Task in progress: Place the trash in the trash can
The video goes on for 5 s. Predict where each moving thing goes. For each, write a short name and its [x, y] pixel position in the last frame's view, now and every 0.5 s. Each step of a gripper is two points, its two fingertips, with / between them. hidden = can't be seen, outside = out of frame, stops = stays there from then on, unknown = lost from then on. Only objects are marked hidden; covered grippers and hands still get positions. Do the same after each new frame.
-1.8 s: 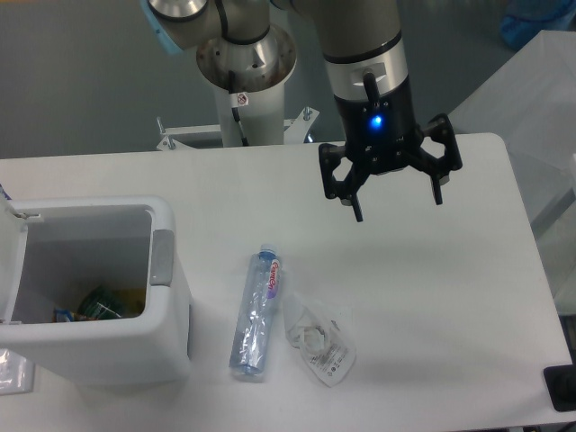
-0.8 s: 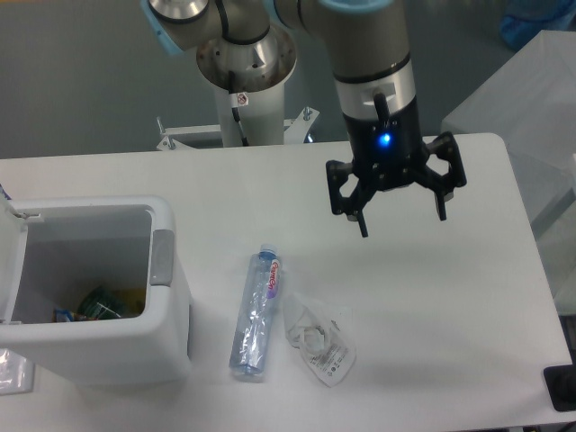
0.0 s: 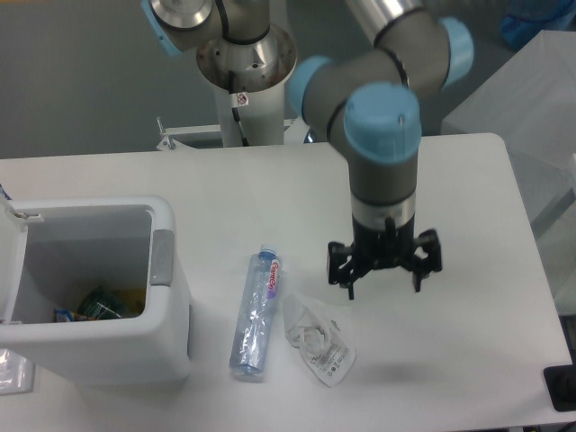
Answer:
crumpled clear plastic bag: [320, 339] [320, 339] [320, 339] [320, 339] [324, 341] [327, 345] [329, 348] [328, 352] [314, 351] [209, 302] [79, 291]
gripper: [415, 288]/[354, 294] [382, 311]/[329, 314] [362, 320]/[312, 327] [349, 326]/[301, 333] [349, 330]/[303, 336] [341, 329]/[315, 333] [330, 331]/[327, 331] [338, 328]/[337, 329] [328, 329]/[325, 329] [219, 268]/[216, 268] [90, 264]/[86, 264]

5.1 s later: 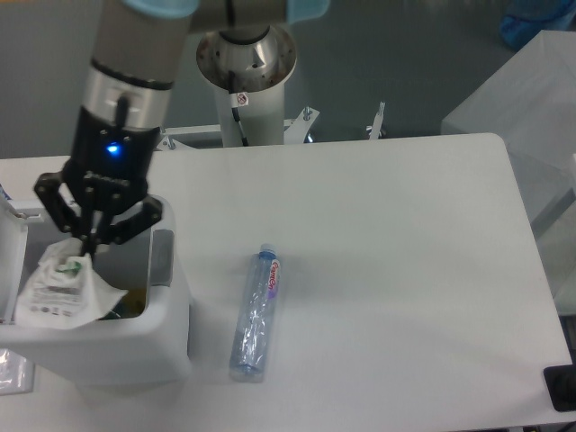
crumpled clear plastic bag: [65, 290] [80, 290] [102, 293] stops
gripper: [82, 264]/[77, 263] [81, 263]/[48, 254] [126, 255]/[49, 241] [259, 262]/[189, 264] [342, 289]/[282, 303] [333, 319]/[276, 323] [308, 328]/[254, 328] [293, 344]/[241, 343] [282, 359]/[231, 356] [276, 361]/[226, 358] [276, 363]/[231, 360]

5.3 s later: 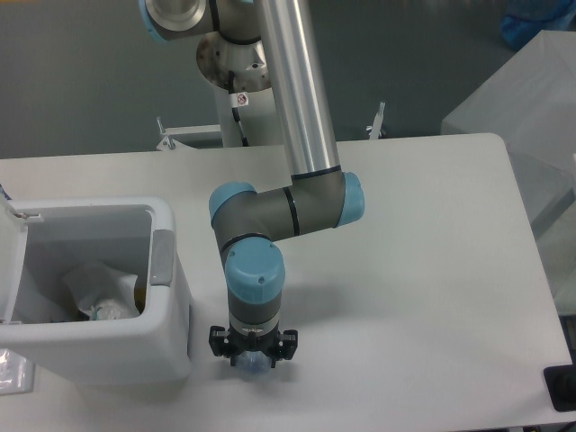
clear blue plastic bottle: [257, 313] [258, 313] [260, 314] [267, 317] [309, 331] [345, 333] [315, 303] [251, 272] [139, 270] [74, 280] [91, 280]
gripper: [273, 363]/[234, 361] [272, 362]/[237, 360] [276, 366]/[243, 365] [279, 364]/[247, 361] [335, 386]/[296, 386] [394, 382]/[345, 389] [377, 340]/[323, 350] [288, 301]/[228, 306] [156, 303]/[94, 301] [74, 318]/[14, 310] [92, 322]/[11, 311]

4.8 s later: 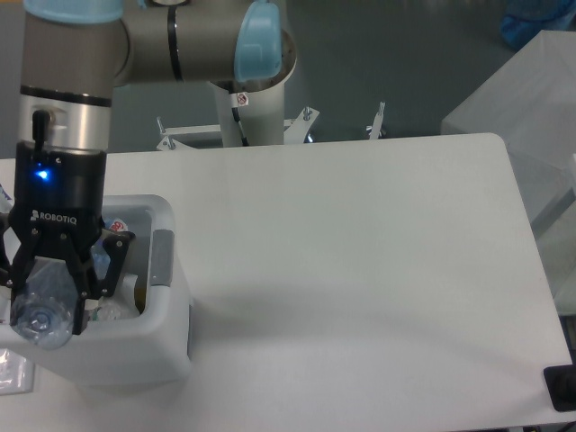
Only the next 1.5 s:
crumpled clear plastic bag: [102, 293] [112, 300] stops
clear blue plastic bottle: [71, 285] [115, 274] [112, 266] [112, 266]
gripper: [74, 328]/[16, 321] [103, 314]/[15, 303] [294, 306]/[211, 311] [420, 282]/[338, 289]

